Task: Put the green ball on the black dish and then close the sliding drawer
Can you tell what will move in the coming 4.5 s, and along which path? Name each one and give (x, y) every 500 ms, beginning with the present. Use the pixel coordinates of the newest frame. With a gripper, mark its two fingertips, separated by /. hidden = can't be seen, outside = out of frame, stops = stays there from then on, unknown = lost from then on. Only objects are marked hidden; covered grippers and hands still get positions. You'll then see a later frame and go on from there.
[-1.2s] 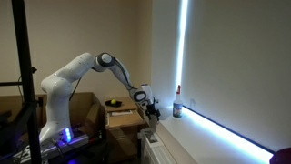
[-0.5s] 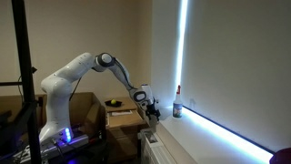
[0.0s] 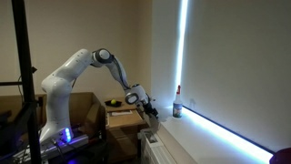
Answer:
gripper: (151, 118)/(157, 118) (144, 117)/(151, 118) (140, 125)/(147, 128) (140, 126)/(148, 128) (129, 128)/(137, 130) (129, 126)/(137, 126) (131, 125)/(139, 125) (130, 126)/(138, 126) (121, 124)/(128, 124) (116, 116)/(122, 114)

